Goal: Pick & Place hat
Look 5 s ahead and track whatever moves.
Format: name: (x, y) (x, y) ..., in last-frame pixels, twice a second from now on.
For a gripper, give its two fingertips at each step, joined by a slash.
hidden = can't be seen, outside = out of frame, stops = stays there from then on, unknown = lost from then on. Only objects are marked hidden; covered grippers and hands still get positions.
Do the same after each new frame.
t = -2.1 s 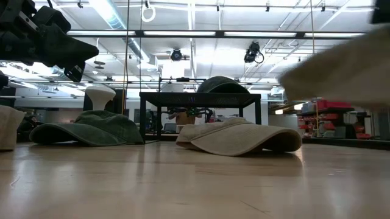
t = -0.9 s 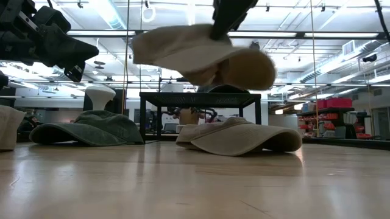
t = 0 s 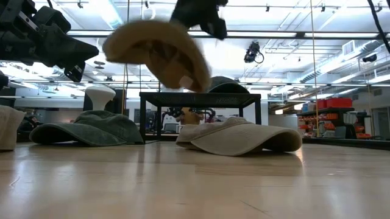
tan baseball cap: (162, 55) (149, 70) (136, 86) (128, 92) (123, 92) (120, 97) (119, 101) (113, 131) stops
robot's right gripper: (169, 34)/(169, 34) (147, 54)/(147, 54) (143, 63)/(143, 63) (134, 66)/(134, 66) (134, 66)/(134, 66) (136, 76)/(136, 77) (133, 74)/(134, 75) (124, 64)/(136, 78) (124, 37)/(130, 46) (139, 28)/(139, 28) (142, 28)/(142, 28)

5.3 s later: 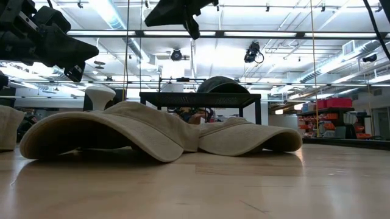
robot's right gripper: (147, 25)/(147, 25) (155, 21)/(155, 21) (180, 37)/(180, 37) (199, 55)/(199, 55) (217, 44)/(217, 44) (253, 50)/(253, 50) (274, 68)/(274, 68) (274, 71)/(274, 71) (277, 66)/(277, 66) (283, 65)/(283, 65) (286, 65)/(286, 65)

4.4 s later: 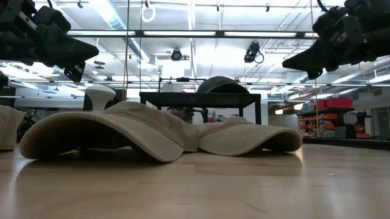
robot's left gripper: (97, 52)/(95, 49) (97, 52)/(95, 49) (97, 52)/(95, 49) (97, 52)/(95, 49) (97, 52)/(95, 49) (97, 52)/(95, 49) (97, 52)/(95, 50) (101, 49)/(100, 46) (103, 29)/(101, 25) (101, 38)/(100, 35) (103, 73)/(104, 71)
robot's right gripper: (281, 64)/(281, 64) (285, 65)/(285, 65) (287, 64)/(287, 64) (290, 62)/(290, 62) stops

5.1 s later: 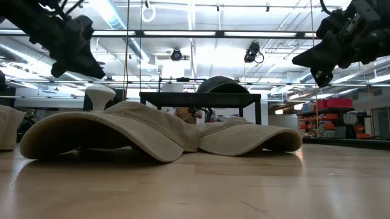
dark green baseball cap: hidden hidden hidden hidden hidden hidden hidden hidden hidden (79, 128) (86, 112)
robot's left gripper: (103, 78)/(104, 76) (89, 100)/(94, 93) (90, 104)/(96, 99) (92, 78)/(96, 74) (79, 95)/(89, 94) (83, 107)/(97, 107) (82, 110)/(100, 111) (84, 121)/(95, 122) (88, 121)/(91, 121) (85, 121)/(85, 121) (88, 102)/(88, 102)

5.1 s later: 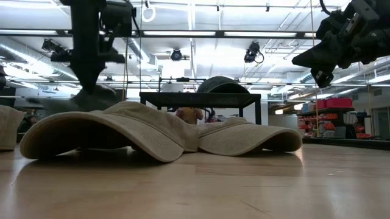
dark green baseball cap: (88, 108) (105, 79) (128, 54) (160, 33) (184, 26) (203, 30) (212, 39) (217, 45) (223, 52) (224, 63) (222, 68)
robot's left gripper: (90, 95)/(90, 95) (106, 62)/(106, 62) (123, 38)/(123, 38) (154, 22)/(154, 22) (177, 16)/(177, 15) (199, 17)/(199, 17) (211, 31)/(211, 31) (220, 35)/(220, 35) (222, 39)/(222, 39) (224, 53)/(224, 52) (221, 56)/(221, 56)

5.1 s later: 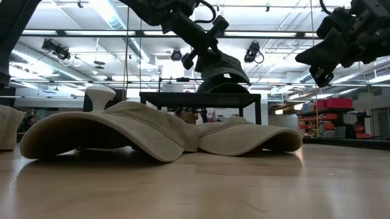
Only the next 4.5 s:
dark green baseball cap: (222, 68) (221, 71) (221, 73) (221, 75) stops
robot's left gripper: (221, 57)/(221, 56) (219, 60)/(220, 59) (219, 61)/(220, 60) (218, 63)/(226, 56) (218, 64)/(228, 54) (219, 63)/(230, 51) (218, 64)/(231, 49) (221, 62)/(233, 48) (221, 63)/(232, 48) (220, 57)/(232, 44)

